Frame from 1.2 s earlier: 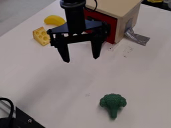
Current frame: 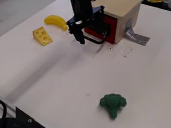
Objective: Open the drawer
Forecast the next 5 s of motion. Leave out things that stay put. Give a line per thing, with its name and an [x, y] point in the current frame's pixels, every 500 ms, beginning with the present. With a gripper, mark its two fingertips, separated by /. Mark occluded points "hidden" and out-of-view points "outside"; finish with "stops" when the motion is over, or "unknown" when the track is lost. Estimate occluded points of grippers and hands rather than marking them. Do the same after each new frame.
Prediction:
red-fronted wooden drawer: [105, 22] [105, 22] [105, 22] [105, 22] [105, 22] [103, 23] [101, 25] [99, 26] [97, 28] [96, 29] [95, 30]
black robot gripper: [83, 44]/[101, 34] [83, 42]/[98, 33] [82, 45]/[97, 36] [84, 45]/[94, 39] [86, 45]/[91, 42] [84, 46]/[88, 42] [82, 48]/[86, 44] [79, 50]/[83, 47] [76, 53]/[80, 50] [73, 56]/[77, 52] [72, 57]/[76, 53]

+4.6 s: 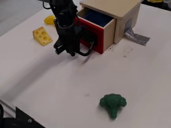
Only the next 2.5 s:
red-fronted wooden drawer: [96, 30] [95, 31] [94, 32] [91, 35] [89, 36] [90, 35]
black robot gripper: [73, 56]/[77, 52] [72, 57]/[76, 54] [69, 60]/[73, 56] [63, 70]/[71, 65] [59, 72]/[71, 65] [59, 61]/[74, 51]

